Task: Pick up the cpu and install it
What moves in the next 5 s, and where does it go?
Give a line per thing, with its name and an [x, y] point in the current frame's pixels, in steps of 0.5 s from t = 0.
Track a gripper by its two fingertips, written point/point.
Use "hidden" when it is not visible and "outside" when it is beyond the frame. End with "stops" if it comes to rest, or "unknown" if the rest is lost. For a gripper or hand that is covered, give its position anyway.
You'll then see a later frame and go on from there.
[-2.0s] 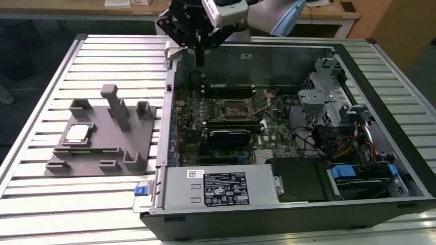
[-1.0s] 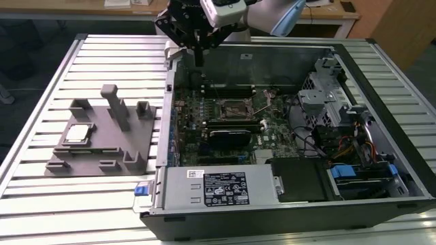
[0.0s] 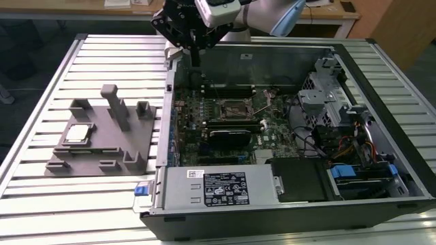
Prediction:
gripper: [197, 71]/[196, 71] [195, 71]/[195, 71] [194, 71]/[194, 71] [193, 71]/[192, 71] [191, 71]/[191, 71] [189, 71]/[189, 71] [187, 71]/[187, 71] [184, 71]/[183, 71] [180, 71]/[180, 71] [177, 71]/[177, 71] [175, 72]/[175, 72]

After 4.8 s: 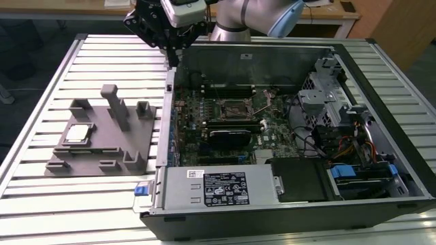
gripper: [176, 71]/[176, 71] [174, 72]/[174, 72] [173, 72]/[172, 72] [171, 72]/[171, 72] [169, 72]/[168, 72] [167, 72]/[166, 72] [165, 72]/[165, 72] [163, 73]/[163, 73] [159, 75]/[159, 75] [154, 76]/[153, 76] [147, 77]/[147, 77]

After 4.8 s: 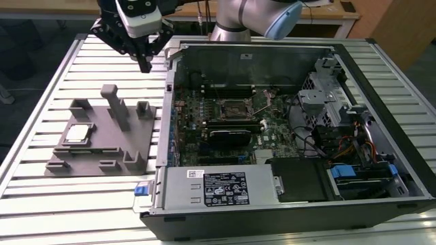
gripper: [150, 77]/[149, 77] [144, 78]/[144, 78] [140, 79]/[139, 79] [135, 80]/[134, 80] [129, 82]/[129, 82] [123, 83]/[123, 83] [116, 84]/[116, 84] [109, 86]/[109, 86] [103, 87]/[103, 87] [96, 89]/[96, 89] [92, 91]/[91, 91]

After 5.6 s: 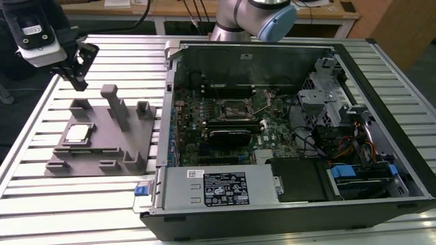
gripper: [87, 94]/[86, 94] [83, 96]/[83, 96] [81, 98]/[80, 98] [79, 100]/[79, 100] [78, 101]/[78, 101] [78, 101]/[77, 101] [77, 101]/[77, 101] [77, 102]/[76, 102] [76, 104]/[76, 104] [75, 106]/[75, 106] [74, 109]/[73, 109]

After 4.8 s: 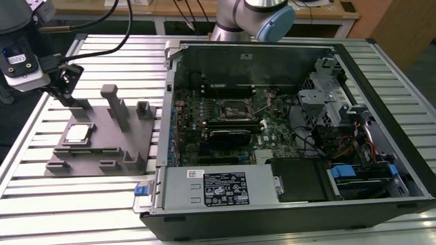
gripper: [74, 108]/[74, 108] [73, 111]/[73, 111] [73, 114]/[72, 114] [73, 117]/[73, 117] [73, 120]/[73, 120] [73, 122]/[73, 122] [74, 125]/[74, 125] [75, 127]/[75, 127] [76, 129]/[75, 129] stops

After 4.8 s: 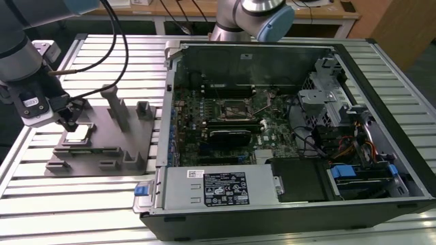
gripper: [77, 132]/[77, 132] [77, 133]/[77, 133] [78, 133]/[78, 133] [79, 133]/[79, 133] [79, 133]/[79, 133] [82, 133]/[76, 133] [85, 133]/[72, 133] [89, 132]/[68, 132] [91, 132]/[66, 132] [92, 134]/[67, 134] [93, 135]/[68, 135]

